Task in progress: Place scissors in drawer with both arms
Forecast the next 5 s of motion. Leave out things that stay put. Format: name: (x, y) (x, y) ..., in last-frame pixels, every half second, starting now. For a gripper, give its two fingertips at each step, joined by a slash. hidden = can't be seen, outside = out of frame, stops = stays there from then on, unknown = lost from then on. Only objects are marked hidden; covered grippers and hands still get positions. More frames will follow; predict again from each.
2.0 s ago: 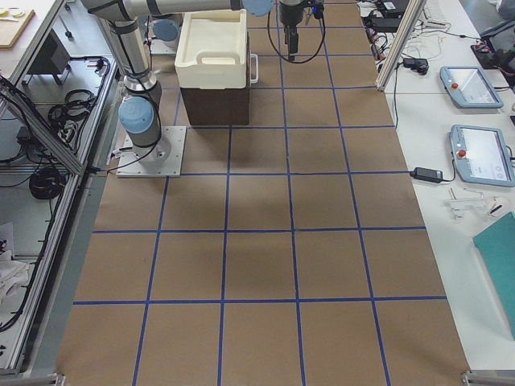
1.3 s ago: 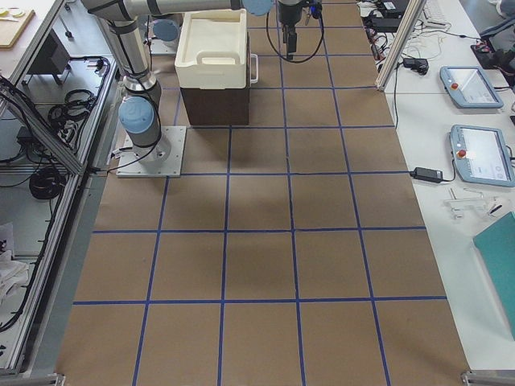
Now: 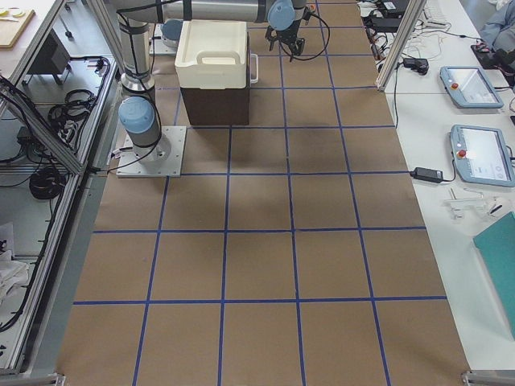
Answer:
wooden drawer with white handle: (229, 72) (229, 72) (229, 72) (229, 72) (229, 72) (230, 72) (230, 72) (231, 72) (233, 72) (237, 71) (243, 71)
robot's left gripper: outside outside outside outside/(289, 3) (310, 3)/(295, 5) (313, 8)/(298, 10) (315, 14)/(300, 16) (314, 14)/(302, 15) (312, 16)/(302, 17) (310, 14)/(305, 14) (310, 9)/(305, 9)
robot's right gripper: (272, 51)/(290, 61) (271, 59)/(291, 64) (263, 65)/(282, 70) (258, 67)/(277, 72) (254, 68)/(273, 73) (254, 69)/(273, 75) (255, 70)/(273, 75) (257, 70)/(275, 75) (259, 70)/(278, 74) (263, 72)/(282, 75) (269, 70)/(288, 72)

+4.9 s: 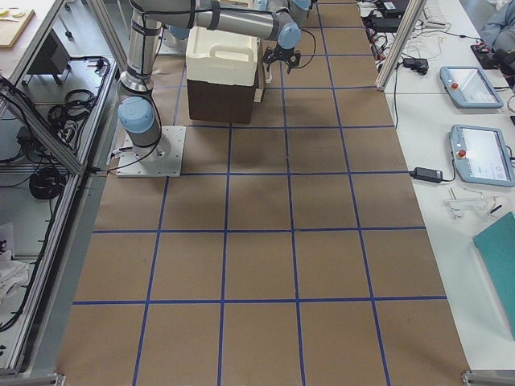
wooden drawer with white handle: (241, 71) (248, 71) (255, 72) (261, 72) (265, 73) (269, 73) stops
robot's left gripper: (311, 10)/(305, 10) (307, 1)/(301, 1) outside outside outside outside outside (303, 2)/(297, 1) (303, 9)/(297, 9) (300, 19)/(293, 19) (291, 32)/(284, 32)
robot's right gripper: (268, 71)/(287, 73) (271, 71)/(290, 72) (282, 71)/(300, 72) (286, 71)/(305, 72) (293, 70)/(313, 70) (300, 70)/(319, 69) (301, 67)/(320, 66) (301, 52)/(323, 52) (298, 42)/(321, 47) (299, 39)/(317, 50) (292, 38)/(305, 51)

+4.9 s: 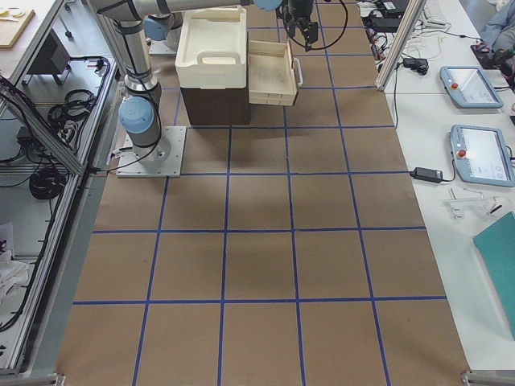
orange-handled scissors: (288, 32) (282, 40) (277, 49) (276, 57) (275, 66) stops
robot's left gripper: (294, 28)/(286, 28) (285, 43)/(278, 42) (280, 50)/(273, 49) (275, 56)/(268, 55) (284, 56)/(268, 54) (290, 43)/(273, 45) (297, 16)/(281, 24) outside outside outside outside
robot's right gripper: (293, 38)/(308, 51) (292, 37)/(301, 51) (289, 38)/(296, 53) stops

